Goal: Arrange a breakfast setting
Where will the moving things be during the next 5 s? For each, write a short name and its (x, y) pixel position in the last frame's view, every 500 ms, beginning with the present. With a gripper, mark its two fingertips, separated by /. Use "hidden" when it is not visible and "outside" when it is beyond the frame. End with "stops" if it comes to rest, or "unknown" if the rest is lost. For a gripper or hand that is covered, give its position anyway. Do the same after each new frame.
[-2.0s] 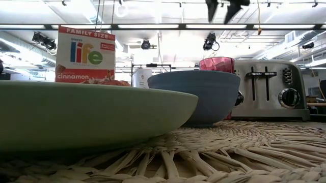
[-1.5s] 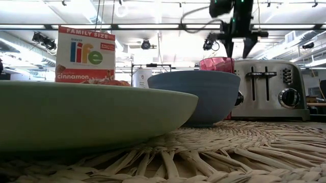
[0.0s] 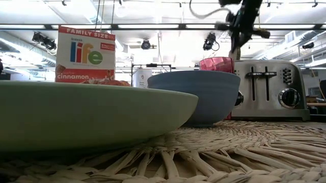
slice of toast: (235, 61) hidden hidden hidden hidden (105, 57) hidden hidden hidden hidden hidden
robot's right gripper: (233, 55)/(233, 55) (198, 5)/(198, 5) outside outside (133, 5)/(131, 4) (121, 41)/(112, 26) outside outside outside outside outside

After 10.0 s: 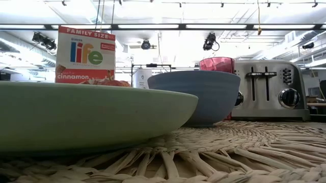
robot's right gripper: outside outside outside outside outside outside outside outside outside outside (315, 34)/(315, 34)

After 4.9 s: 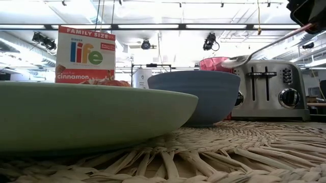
spoon with orange handle: (265, 47) (277, 80) (278, 97) (274, 98) (274, 102) (275, 117) (276, 126) (276, 126) (272, 127) (266, 128) (266, 128)
robot's right gripper: (318, 25)/(318, 25) outside (325, 90)/(325, 91) outside (323, 83)/outside outside (305, 87)/(297, 97) (323, 117)/(302, 116) outside/(313, 128) outside/(307, 125) (272, 108)/(258, 108)

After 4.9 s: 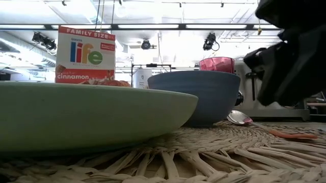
robot's left gripper: outside outside outside outside outside (107, 16)/(107, 15) (88, 14)/(87, 13) (86, 34)/(85, 33) (86, 46)/(85, 45) stops
robot's right gripper: (277, 103)/(262, 103) (287, 129)/(270, 128) (285, 71)/(267, 78) outside outside outside (246, 8)/(245, 10) (255, 21)/(254, 23) (253, 32)/(252, 33) (250, 48)/(250, 49) (251, 46)/(250, 46)

